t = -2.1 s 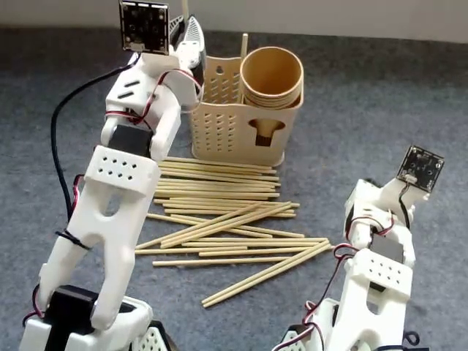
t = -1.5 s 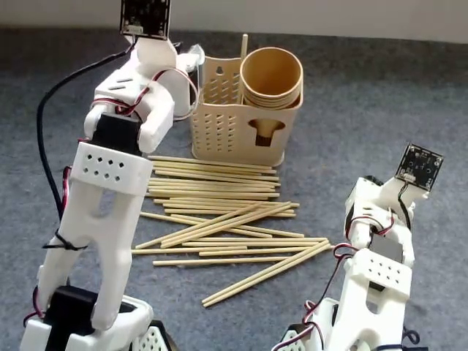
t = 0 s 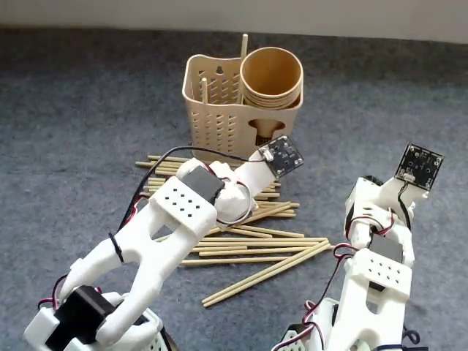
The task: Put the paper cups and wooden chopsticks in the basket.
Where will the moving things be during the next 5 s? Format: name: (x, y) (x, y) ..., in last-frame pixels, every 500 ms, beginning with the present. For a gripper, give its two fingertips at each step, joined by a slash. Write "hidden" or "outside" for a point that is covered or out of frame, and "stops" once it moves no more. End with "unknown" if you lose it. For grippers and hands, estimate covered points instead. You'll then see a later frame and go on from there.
wooden chopstick: (206, 112) (206, 112) (206, 112) (206, 112) (206, 112) (206, 112) (206, 112) (206, 112) (214, 114) (228, 116) (231, 117)
wooden chopstick: (198, 226) (200, 225) (204, 223) (208, 217) (211, 202) (215, 187) (216, 151) (213, 86) (207, 61) (200, 49) (210, 67)
wooden chopstick: (225, 222) (225, 221) (224, 220) (225, 213) (230, 195) (234, 176) (234, 138) (228, 71) (217, 47) (203, 37) (206, 55)
left gripper: (215, 199)/(231, 218) (224, 208)/(236, 225) (231, 209)/(239, 221) (234, 203)/(239, 210) (236, 186)/(242, 193) (238, 168)/(245, 175) (238, 126)/(247, 133) (235, 47)/(248, 55) (218, 18)/(234, 24) (192, 9)/(207, 10) (193, 26)/(210, 28)

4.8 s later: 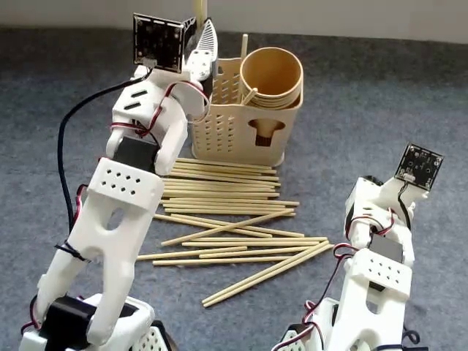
wooden chopstick: (201, 53) (224, 88) (226, 84) stops
wooden chopstick: (205, 42) (208, 75) (231, 91) stops
left gripper: (195, 18)/(209, 19) (189, 39)/(211, 42) (192, 91)/(224, 100) (213, 147)/(239, 163) (224, 182)/(245, 201) (229, 202)/(245, 222) (233, 212)/(247, 232) (239, 215)/(252, 234) (239, 214)/(252, 234) (241, 211)/(253, 230) (243, 208)/(251, 221)

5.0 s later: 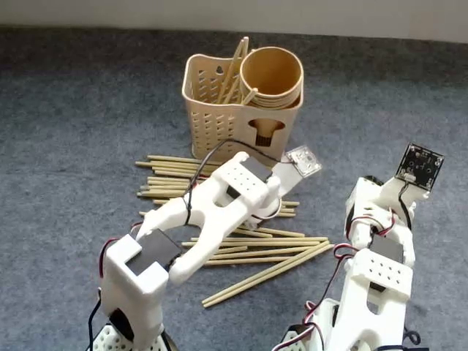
wooden chopstick: (226, 222) (227, 216) (223, 206) (222, 161) (215, 88) (207, 54) (202, 49) (200, 56) (202, 71) (203, 80) (203, 80)
left gripper: (243, 208)/(251, 221) (245, 203)/(250, 208) (241, 190)/(246, 196) (237, 140)/(244, 146) (222, 65)/(232, 71) (206, 26)/(217, 29) (193, 12)/(203, 12) (181, 18)/(197, 18) (169, 38)/(194, 39) (153, 60)/(181, 61) (145, 120)/(170, 121)
right gripper: (366, 178)/(372, 181) (366, 178)/(372, 181) (366, 178)/(372, 181) (366, 178)/(372, 181) (366, 178)/(372, 181) (365, 178)/(371, 180) (363, 177)/(370, 179) (354, 179)/(361, 181) (339, 184)/(346, 185) (322, 195)/(330, 196) (318, 212)/(326, 212)

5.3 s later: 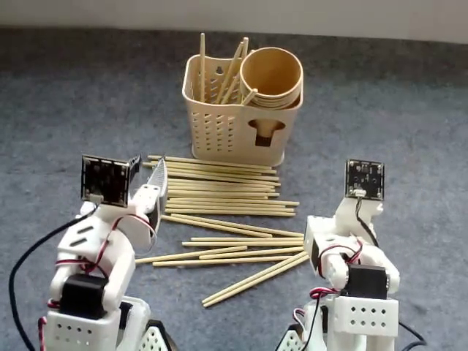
wooden chopstick: (268, 276) (268, 276) (268, 276) (268, 276) (268, 276) (268, 276) (269, 274) (272, 274) (277, 282) (282, 289) (286, 285)
left gripper: (140, 156)/(163, 157) (137, 170)/(161, 171) (134, 185)/(159, 185) (132, 199)/(156, 200) (134, 229)/(158, 230) (135, 244)/(156, 246) stops
right gripper: (316, 222)/(323, 222) (312, 228)/(324, 230) (308, 235)/(325, 238) (304, 242)/(326, 246) (300, 248)/(326, 253) (296, 252)/(321, 258) (295, 252)/(319, 260) (298, 246)/(319, 260) (303, 247)/(316, 260) (307, 250)/(314, 256) (312, 244)/(319, 250)

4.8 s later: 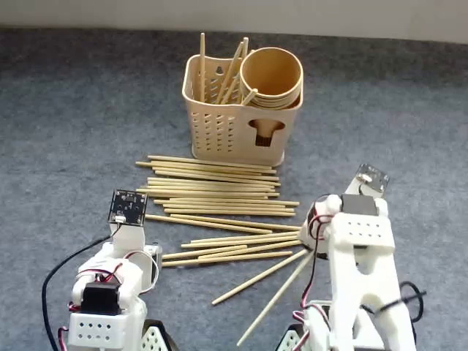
wooden chopstick: (284, 288) (289, 280) (297, 262) (308, 234) (323, 199) (338, 157) (353, 127) (362, 88) (328, 53) (277, 30) (232, 42)
right gripper: (309, 248)/(317, 254) (316, 239)/(323, 244) (325, 223)/(332, 228) (338, 199)/(346, 205) (353, 169)/(362, 176) (370, 134)/(381, 141) (393, 111)/(405, 120) (400, 74)/(412, 83) (366, 29)/(378, 38) (303, 4)/(315, 8) (240, 1)/(253, 1)

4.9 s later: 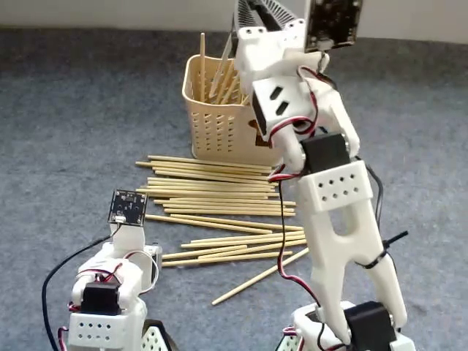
wooden chopstick: (230, 40) (238, 50) (223, 111) stops
right gripper: (241, 0)/(253, 0) (236, 7)/(254, 5) (257, 29)/(300, 25) (268, 99)/(308, 101) (279, 169)/(317, 176) (288, 210)/(321, 219) (291, 228)/(320, 237) (291, 233)/(320, 243) (292, 237)/(319, 248) (293, 243)/(318, 254) (293, 249)/(317, 260)

